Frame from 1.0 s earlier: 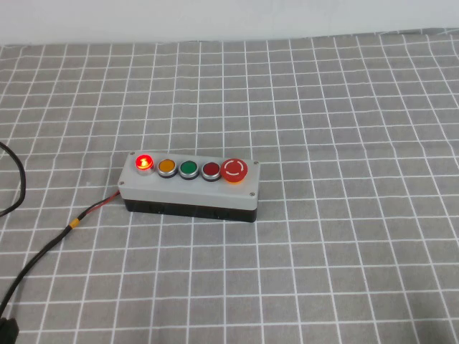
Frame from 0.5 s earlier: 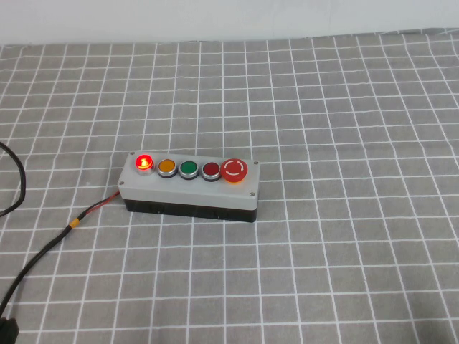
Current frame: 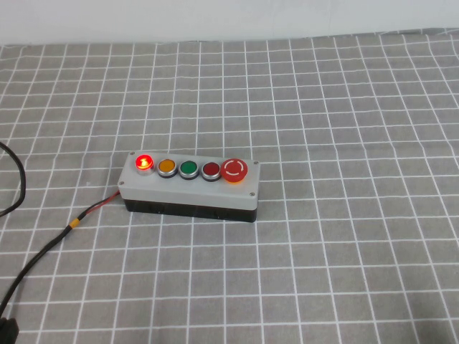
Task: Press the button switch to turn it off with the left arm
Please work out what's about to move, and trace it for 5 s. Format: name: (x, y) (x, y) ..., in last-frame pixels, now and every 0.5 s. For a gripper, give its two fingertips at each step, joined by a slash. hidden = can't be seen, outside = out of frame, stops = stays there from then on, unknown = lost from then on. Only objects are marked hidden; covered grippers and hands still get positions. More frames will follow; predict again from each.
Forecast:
robot's left gripper: (8, 333)/(8, 333) (14, 316)/(14, 316) outside (63, 243)/(63, 243) (129, 170)/(129, 170) (143, 163)/(143, 163) (142, 160)/(142, 160) (142, 163)/(142, 163) (143, 164)/(143, 164) (106, 91)/(106, 91) (27, 177)/(27, 177)

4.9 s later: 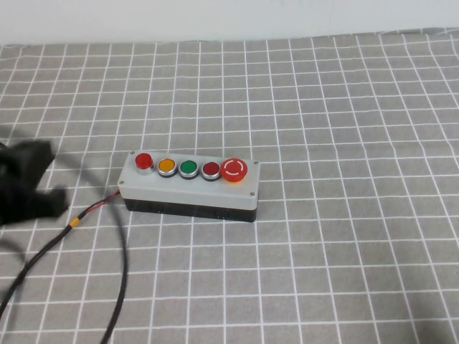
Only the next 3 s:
robot's left gripper: (43, 155)/(43, 155) (7, 251)/(7, 251) (22, 294)/(22, 294) (21, 293)/(21, 293) (3, 287)/(3, 287) (13, 328)/(13, 328) (15, 333)/(15, 333)

